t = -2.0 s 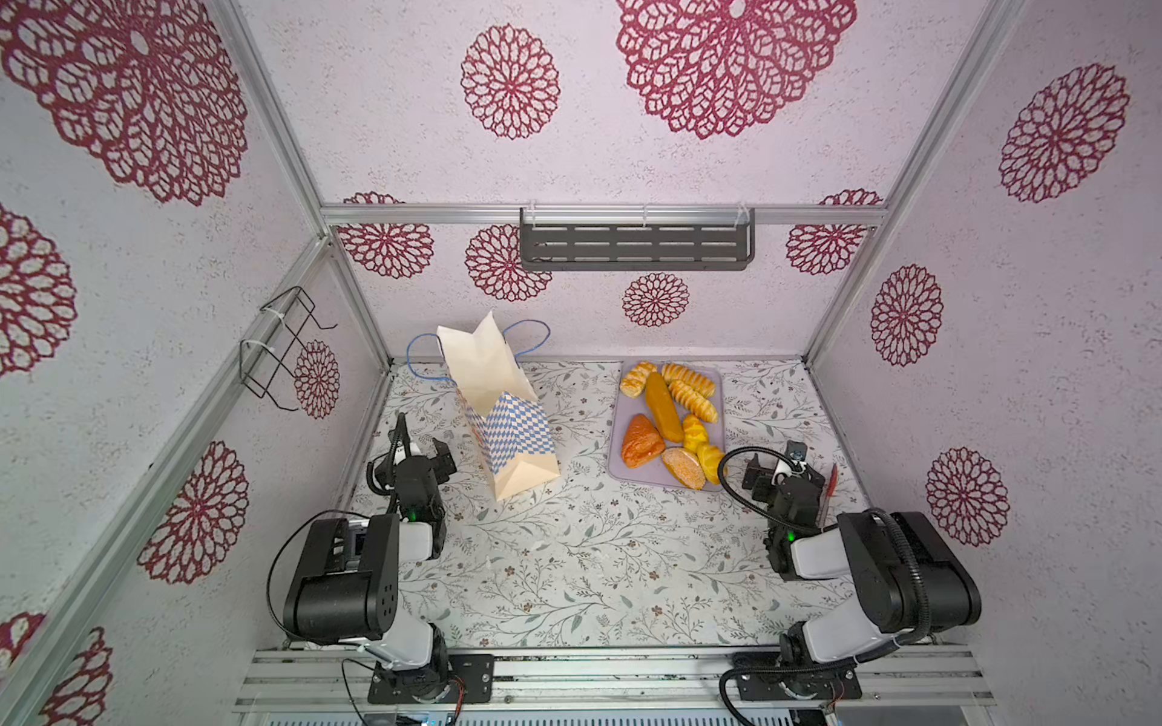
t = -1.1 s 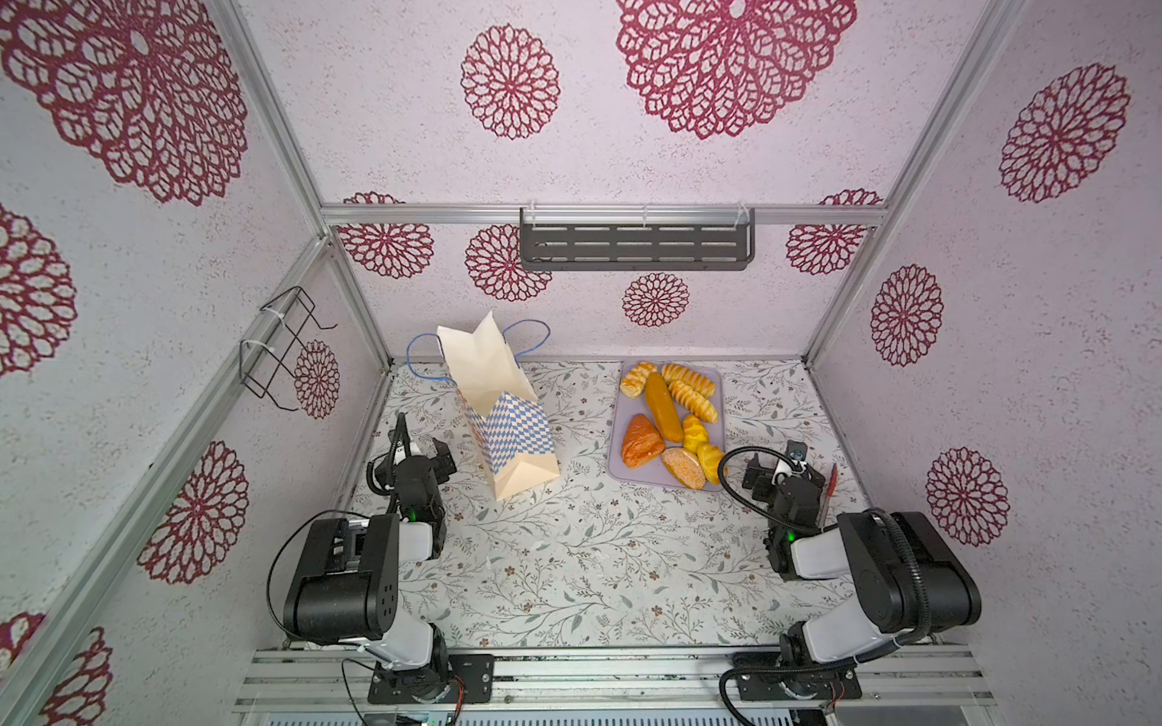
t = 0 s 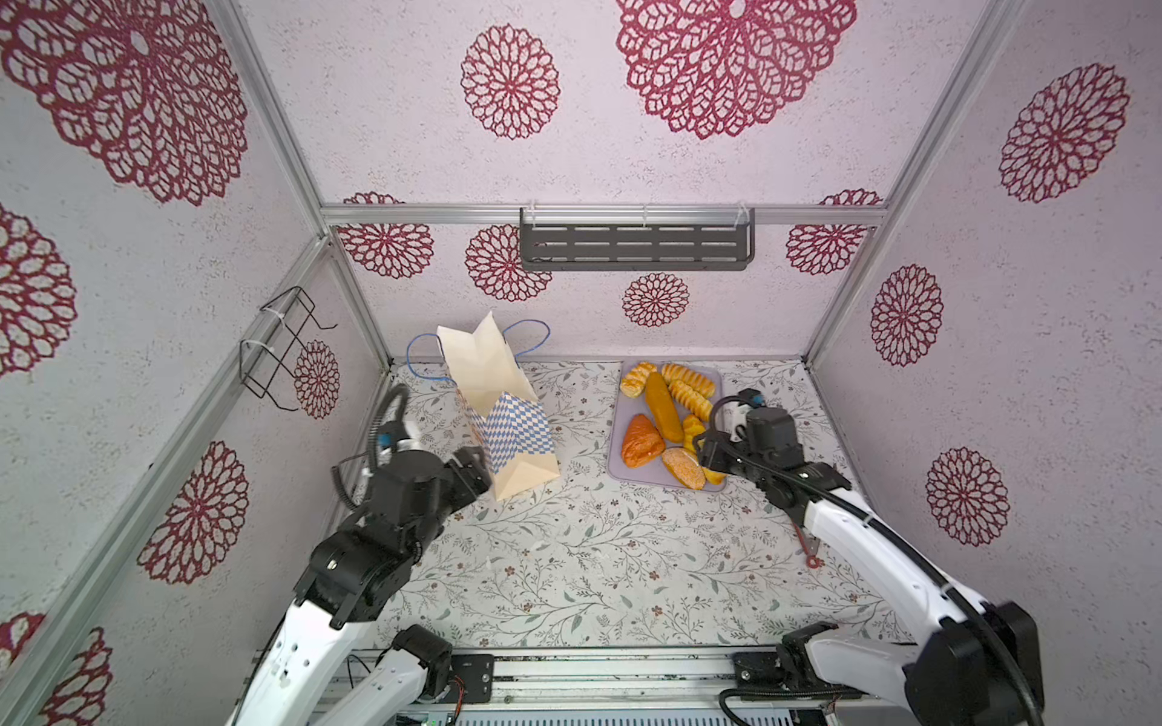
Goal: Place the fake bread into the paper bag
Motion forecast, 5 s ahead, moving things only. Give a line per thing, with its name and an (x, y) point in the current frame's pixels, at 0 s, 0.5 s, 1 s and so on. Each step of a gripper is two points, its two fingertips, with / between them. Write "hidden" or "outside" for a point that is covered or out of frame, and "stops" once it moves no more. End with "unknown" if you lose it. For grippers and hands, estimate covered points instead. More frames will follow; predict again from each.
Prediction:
red tongs: (808, 510) (808, 510) (808, 510) (806, 509) (799, 503) (788, 495) (784, 490) (782, 486) (790, 485) (793, 457) (746, 434)
robot's left gripper: (451, 475)/(491, 453) (551, 471)/(595, 460) (629, 463)/(678, 463) (629, 457)/(677, 458) (615, 459)/(661, 456) (616, 459)/(662, 455) (607, 463)/(653, 458) (598, 466)/(644, 460) (596, 466)/(642, 460) (596, 440)/(644, 434) (530, 400)/(582, 389)
robot's right gripper: (689, 443)/(712, 448) (637, 468)/(665, 469) (761, 462)/(806, 486) (780, 504)/(821, 536) (771, 504)/(806, 531) (767, 491)/(800, 514) (762, 500)/(794, 518) (767, 493)/(797, 511) (783, 494)/(800, 505) (776, 459)/(791, 469) (731, 439)/(745, 444)

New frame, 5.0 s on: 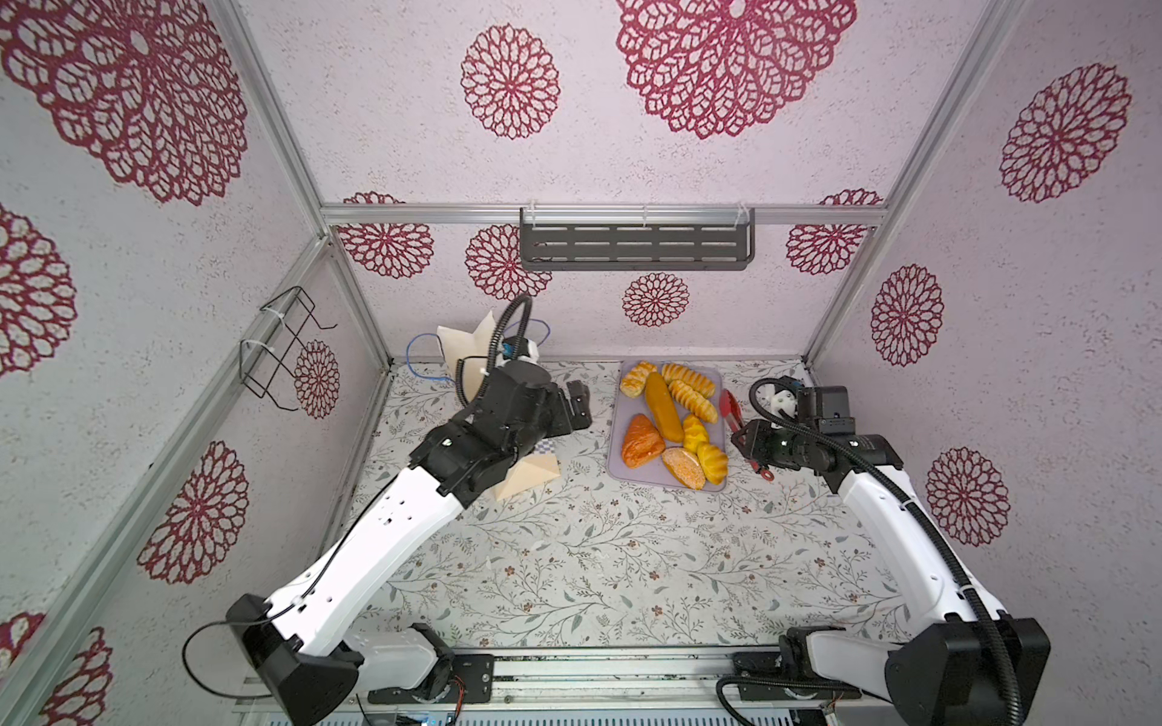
blue-checkered paper bag: (499, 410) (499, 410) (499, 410) (499, 410) (499, 411) (513, 424) (530, 449) stops
red tongs: (746, 434) (714, 419) (714, 414) (715, 409) (719, 408) (730, 428) (732, 462) (732, 465) (731, 465) (730, 452) (728, 423)
yellow croissant: (712, 463) (712, 463) (712, 463) (712, 463) (712, 463) (712, 463) (712, 463) (710, 463) (710, 460) (708, 449) (701, 414)
robot's left gripper: (531, 400)/(582, 389) (404, 418)/(458, 393) (421, 420)/(469, 395) (431, 411)/(468, 395) (455, 399)/(456, 399) (470, 414)/(470, 414) (487, 437)/(488, 436) (482, 440)/(498, 433) (462, 440)/(499, 423) (440, 431)/(486, 411) (431, 431)/(478, 408)
robot's right gripper: (731, 439)/(746, 443) (701, 425)/(716, 429) (705, 416)/(724, 417) (715, 417)/(737, 416) (715, 421)/(738, 420) (721, 444)/(746, 445) (721, 474)/(747, 475) (722, 475)/(749, 476) (725, 475)/(743, 475) (731, 465)/(743, 465) (727, 433)/(738, 434)

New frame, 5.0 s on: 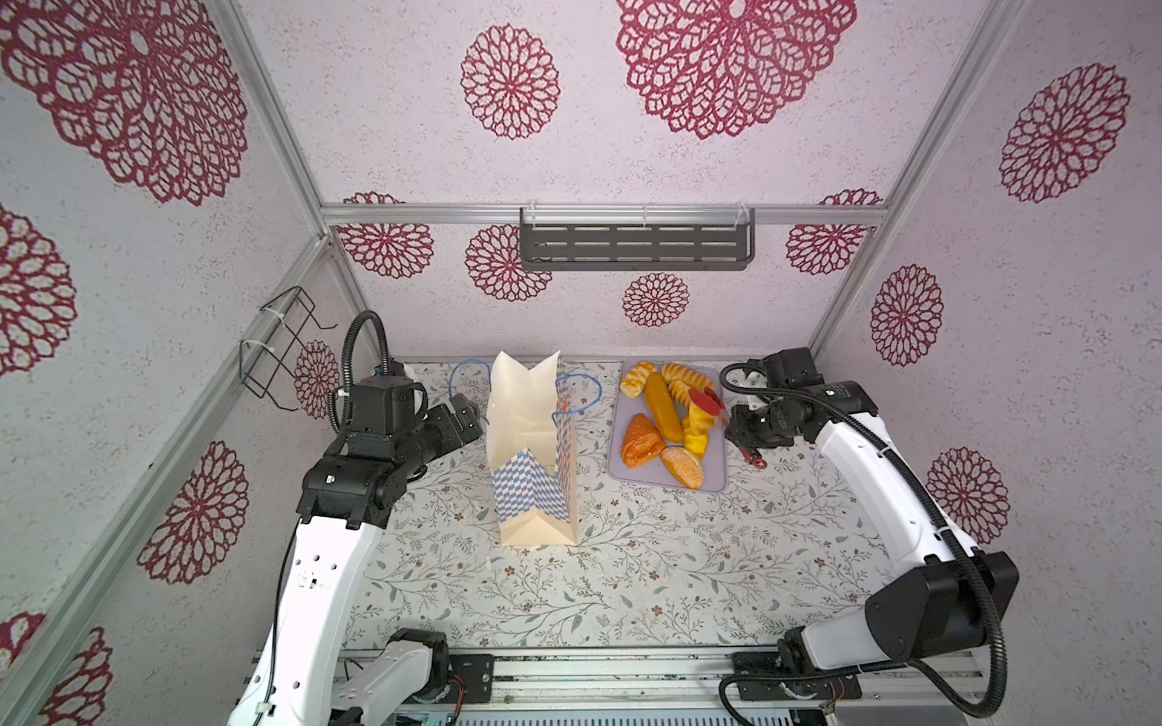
red tongs: (728, 423) (714, 358) (643, 339) (571, 380) (573, 396) (572, 399) (570, 398) (572, 392) (608, 363) (705, 376) (727, 442)
yellow croissant: (701, 414) (677, 336) (592, 312) (528, 368) (536, 390) (534, 397) (529, 396) (524, 429) (535, 440) stops
robot's left gripper: (431, 431)/(478, 408) (431, 423)/(478, 397) (430, 422)/(476, 395) (435, 431)/(475, 408) (476, 437)/(508, 423) (484, 442)/(504, 434) (484, 441)/(504, 433) (483, 441)/(504, 433) (474, 442)/(506, 430) (452, 429)/(497, 412) (467, 417)/(519, 406)
robot's right gripper: (727, 433)/(738, 434) (714, 367)/(723, 370) (640, 356)/(647, 358) (576, 400)/(584, 400) (583, 415)/(591, 415) (578, 417)/(591, 416) (574, 414)/(589, 413) (572, 407)/(589, 405) (598, 380)/(612, 379) (709, 388)/(726, 392) (714, 456)/(735, 461)

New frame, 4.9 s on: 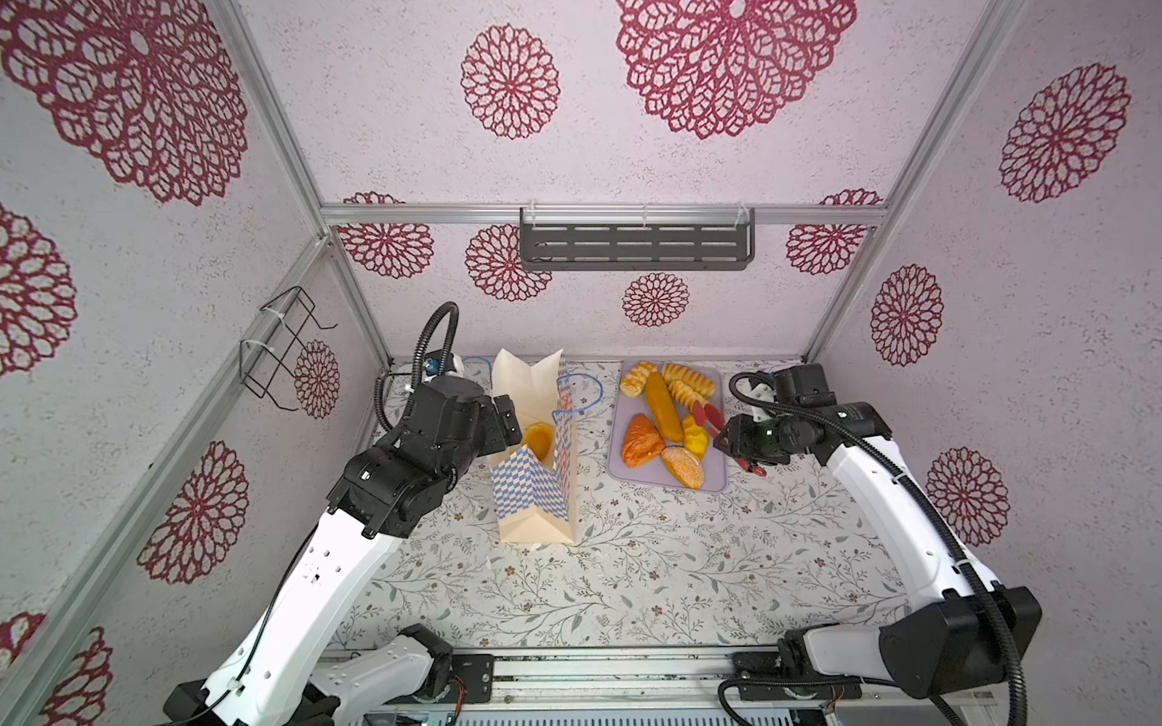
red tongs: (728, 436) (724, 468) (715, 481) (713, 472) (713, 470) (713, 472) (711, 472) (708, 474) (706, 472) (708, 441) (688, 391)
oval sesame bun: (683, 466) (683, 466) (683, 466) (683, 466) (683, 466) (683, 466) (683, 466) (683, 466) (677, 463) (672, 421) (646, 358)
robot's left gripper: (463, 419)/(513, 406) (464, 418)/(522, 409) (445, 425)/(505, 414) (441, 427)/(499, 414) (438, 429)/(496, 415) (433, 429)/(490, 414) (432, 432)/(489, 417) (432, 432)/(488, 416) (437, 435)/(490, 418) (449, 439)/(499, 422) (459, 444)/(498, 431)
robot's right gripper: (715, 445)/(735, 450) (712, 490)/(736, 494) (704, 494)/(731, 496) (703, 483)/(728, 484) (702, 484)/(729, 485) (702, 486)/(728, 486) (702, 488)/(729, 488) (699, 490)/(726, 490) (701, 485)/(722, 485) (706, 455)/(725, 455) (697, 391)/(714, 392)

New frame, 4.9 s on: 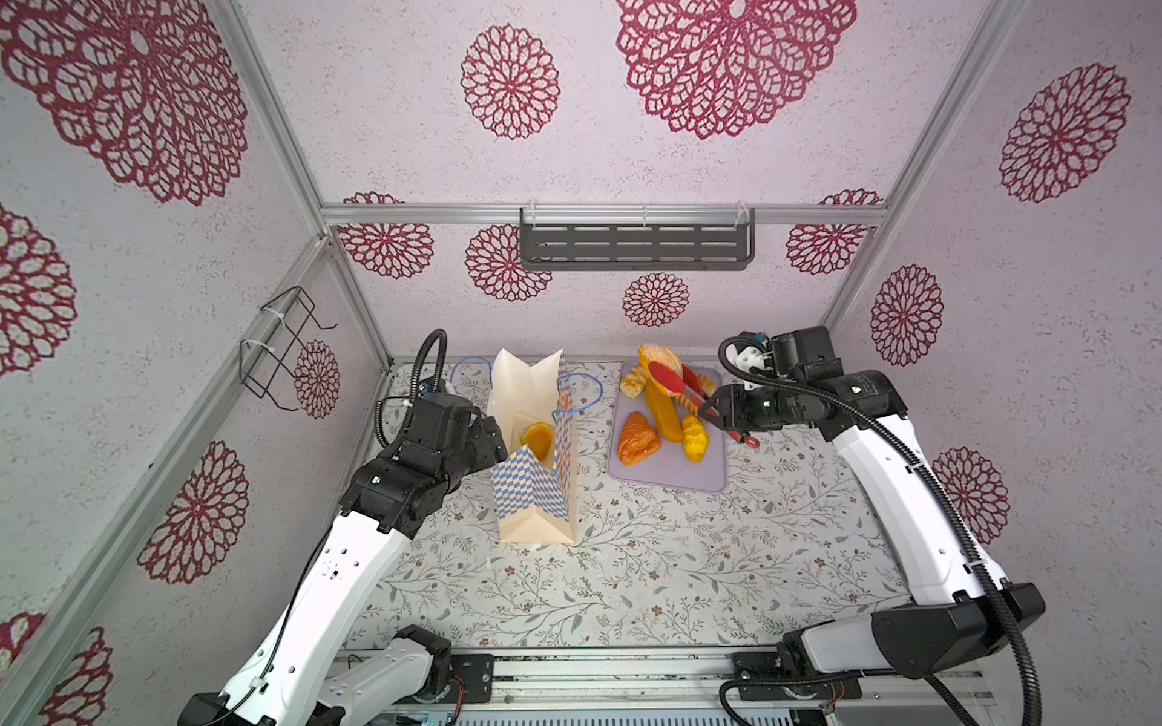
red tongs: (701, 399) (637, 358) (581, 385) (573, 393) (575, 397) (576, 393) (615, 384) (674, 415) (705, 431) (694, 424) (686, 419)
oval sesame bun: (661, 368) (585, 314) (530, 356) (527, 369) (530, 409) hidden hidden hidden hidden hidden hidden
robot's right gripper: (699, 410)/(717, 411) (640, 373)/(654, 373) (586, 405)/(600, 402) (584, 413)/(601, 410) (581, 416)/(602, 412) (580, 413)/(600, 409) (629, 378)/(649, 376) (699, 416)/(721, 419) (693, 448)/(715, 450) (683, 429)/(707, 429) (677, 427)/(701, 427)

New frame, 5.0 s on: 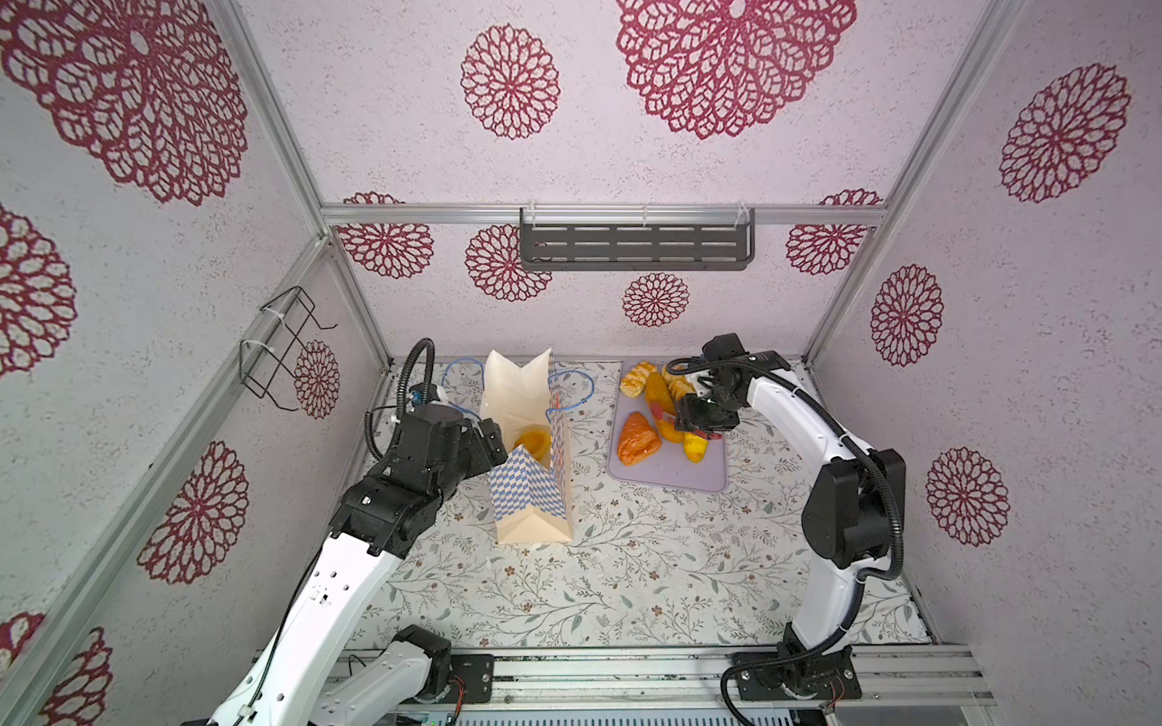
red tongs: (686, 419) (684, 419) (683, 418) (687, 408) (687, 380) (634, 355) (583, 368) (557, 384) (557, 407) (561, 426) (563, 427)
long orange baguette: (663, 407) (663, 407) (663, 407) (665, 396) (658, 357) (589, 315) (539, 326) (515, 340) (515, 365) (519, 388) (523, 390)
robot's left gripper: (451, 446)/(498, 429) (450, 446)/(497, 429) (450, 447)/(497, 429) (451, 448)/(497, 431) (455, 447)/(493, 433) (463, 445)/(490, 435) (470, 448)/(487, 441) stops
robot's right gripper: (677, 427)/(701, 427) (674, 427)/(697, 427) (675, 428)/(695, 427) (682, 421)/(700, 420) (687, 394)/(705, 394) (640, 369)/(654, 368) (576, 396)/(588, 394) (565, 402)/(579, 400) (560, 424)/(574, 422) (561, 443)/(578, 439) (560, 444)/(581, 440)

